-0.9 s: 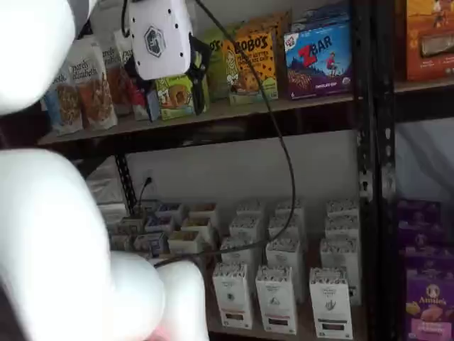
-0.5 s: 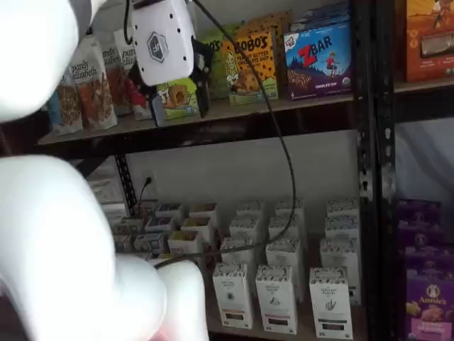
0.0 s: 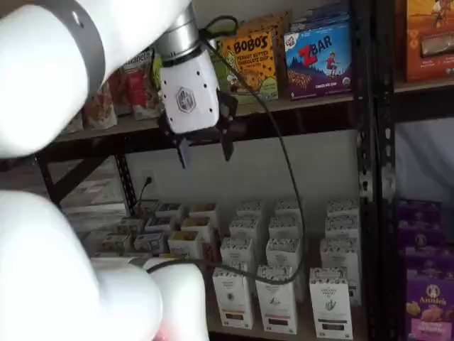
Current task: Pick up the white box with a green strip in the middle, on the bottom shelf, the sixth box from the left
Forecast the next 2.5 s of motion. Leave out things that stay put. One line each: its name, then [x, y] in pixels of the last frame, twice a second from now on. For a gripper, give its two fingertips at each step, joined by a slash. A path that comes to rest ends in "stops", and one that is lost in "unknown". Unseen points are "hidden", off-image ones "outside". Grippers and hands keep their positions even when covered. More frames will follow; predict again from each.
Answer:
gripper: [189, 160]/[228, 153] [224, 209]/[260, 204] [242, 248]/[276, 245] [250, 276]/[281, 275] [260, 288]/[290, 287] [278, 286]/[306, 285]

